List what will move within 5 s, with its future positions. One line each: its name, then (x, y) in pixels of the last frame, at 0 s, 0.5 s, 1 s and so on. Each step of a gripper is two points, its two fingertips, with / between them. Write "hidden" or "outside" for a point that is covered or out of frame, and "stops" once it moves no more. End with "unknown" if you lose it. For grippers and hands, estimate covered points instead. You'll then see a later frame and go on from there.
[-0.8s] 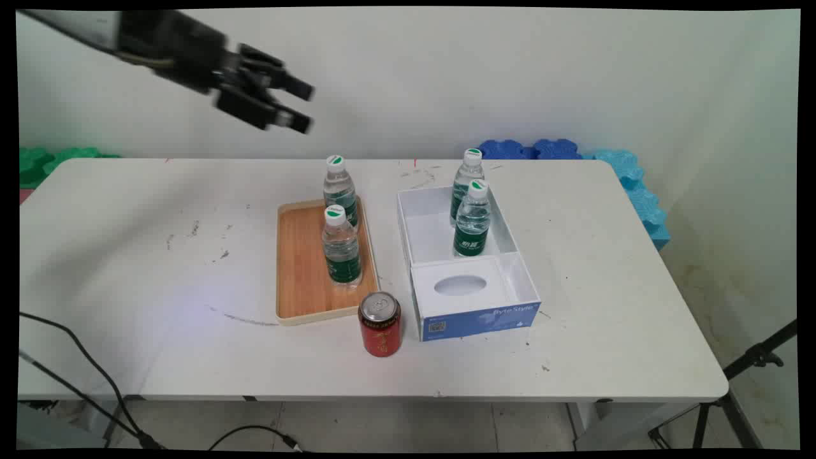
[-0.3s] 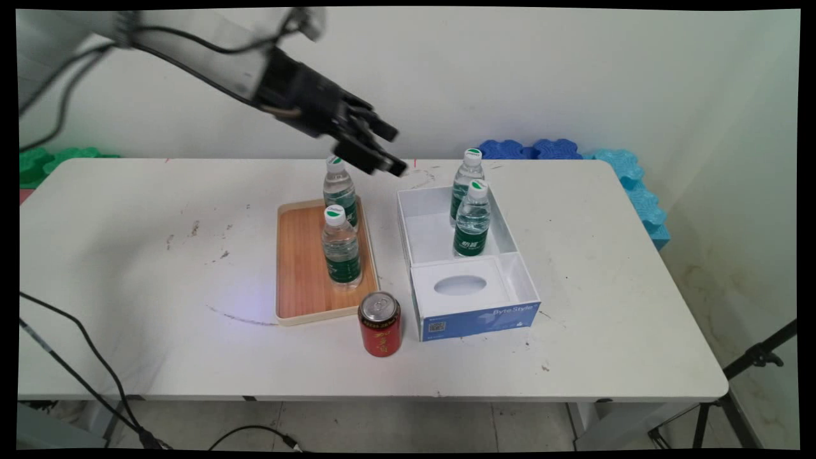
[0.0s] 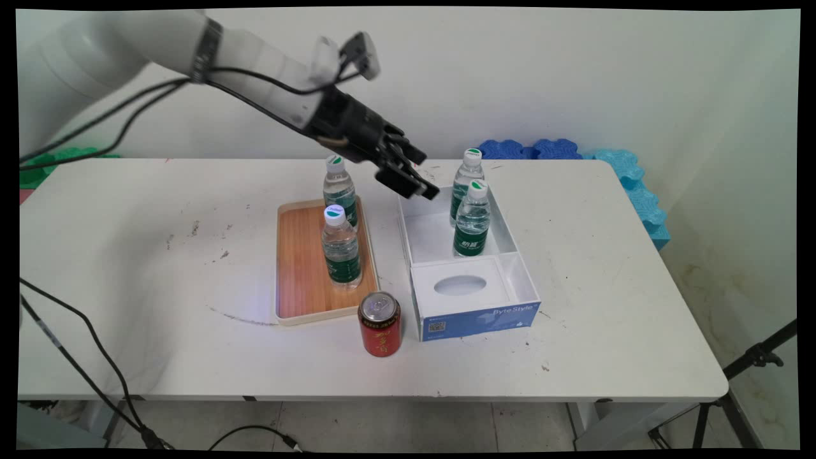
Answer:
clear water bottle with green label: (473, 222) (473, 222) (473, 222) (473, 222) (475, 221) (480, 219) (481, 200) (451, 164) (399, 148) (347, 153) (295, 159)
black robot gripper: (436, 194)/(423, 159) (451, 216)/(436, 183) (462, 226)/(447, 193) (469, 233)/(456, 200) (476, 234)/(464, 206) (482, 230)/(472, 208) (485, 209)/(475, 187) (453, 173)/(445, 150) (400, 157)/(395, 134) (346, 163)/(343, 139) (292, 169)/(292, 143)

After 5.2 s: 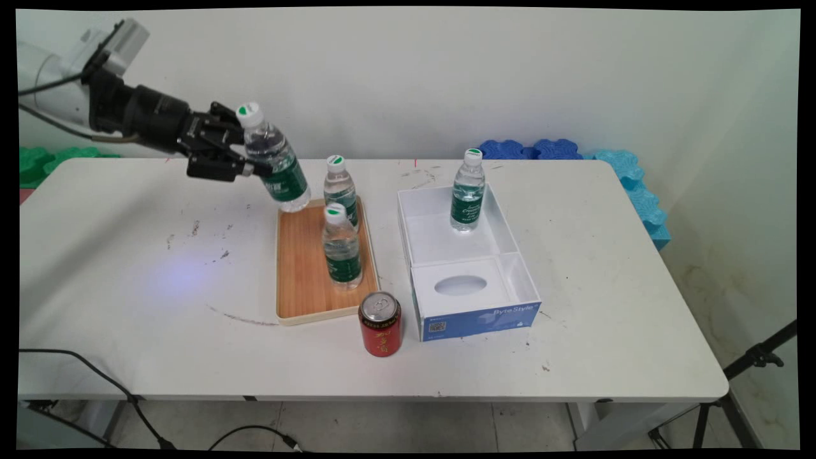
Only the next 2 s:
clear water bottle with green label: (274, 161) (284, 198) (292, 226) (298, 241) (302, 247)
black robot gripper: (270, 171)/(272, 145) (279, 208)/(280, 183) (288, 236)/(289, 209) (296, 251)/(298, 224) (300, 258)/(302, 231)

